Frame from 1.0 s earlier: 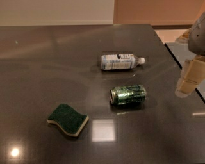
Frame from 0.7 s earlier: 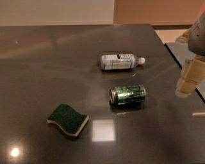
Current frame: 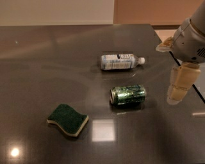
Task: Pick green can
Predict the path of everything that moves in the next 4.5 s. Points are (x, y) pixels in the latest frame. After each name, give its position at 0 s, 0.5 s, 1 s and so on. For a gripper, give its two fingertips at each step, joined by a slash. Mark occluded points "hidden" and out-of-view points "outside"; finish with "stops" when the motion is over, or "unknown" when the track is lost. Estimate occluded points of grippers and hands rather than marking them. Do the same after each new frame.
green can: (128, 95) (128, 95) (128, 95) (128, 95) (128, 95) (129, 96) (132, 99) (134, 90) (136, 79) (137, 71)
robot gripper: (157, 49)/(172, 103) (145, 56)/(165, 109) (131, 64)/(153, 117) (120, 74)/(144, 121) (118, 79)/(139, 121) (119, 85)/(135, 117) (122, 91)/(131, 108) (123, 83)/(133, 100) (124, 71)/(135, 89) (125, 63)/(136, 82)

